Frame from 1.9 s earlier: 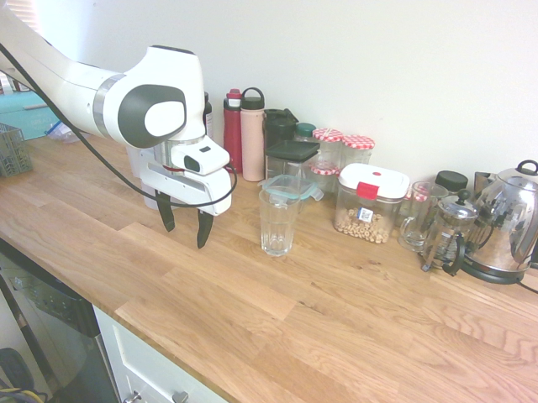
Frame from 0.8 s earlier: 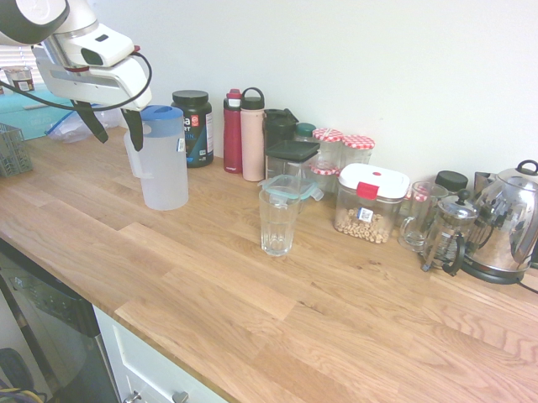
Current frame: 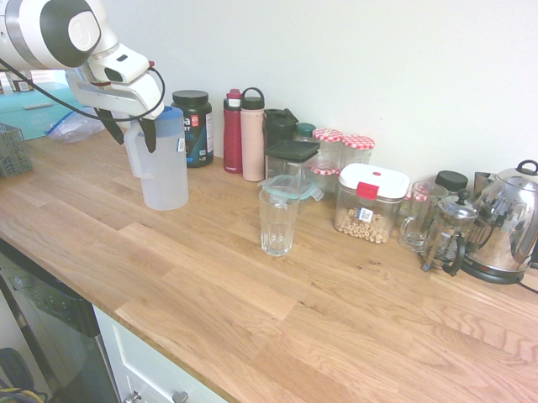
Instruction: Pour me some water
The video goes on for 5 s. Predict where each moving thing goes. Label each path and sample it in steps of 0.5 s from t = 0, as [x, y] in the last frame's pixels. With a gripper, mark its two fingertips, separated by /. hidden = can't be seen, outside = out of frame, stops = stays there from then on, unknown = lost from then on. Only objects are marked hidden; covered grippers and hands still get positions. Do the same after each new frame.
translucent pitcher with blue lid: [161, 157] [164, 156] [166, 154] [167, 152] [165, 134] [166, 117] [214, 121] [257, 152] [281, 196] [306, 240] [308, 239]
gripper: [152, 146]/[123, 139] [155, 144]/[136, 140] [155, 143]/[147, 141] [153, 142]/[150, 142] [146, 119]/[143, 119] [145, 95]/[142, 94] [216, 99]/[211, 98] [304, 130]/[298, 130] [340, 162]/[336, 163] [325, 198]/[321, 199] [323, 194]/[319, 195]

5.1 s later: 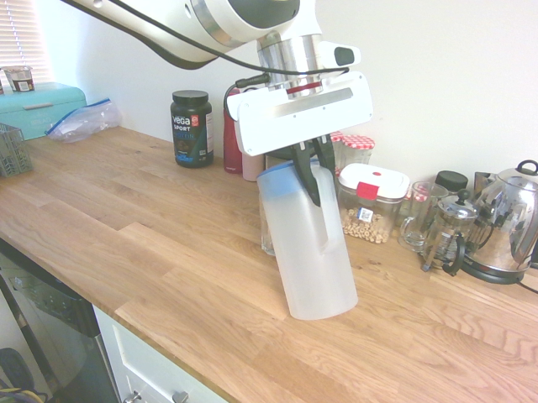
translucent pitcher with blue lid: [308, 238] [331, 230] [327, 232] [314, 226] [311, 223] [279, 181] [198, 151] [128, 133] [139, 144] [151, 156] [158, 161]
gripper: [324, 193]/[321, 194] [344, 174]/[340, 176] [336, 174]/[333, 176] [318, 169]/[316, 172] [319, 168]/[316, 170] [303, 127]/[299, 129] [179, 96]/[174, 97] [125, 110]/[122, 110] [131, 131]/[129, 131] [137, 151]/[135, 151] [145, 152]/[143, 153]

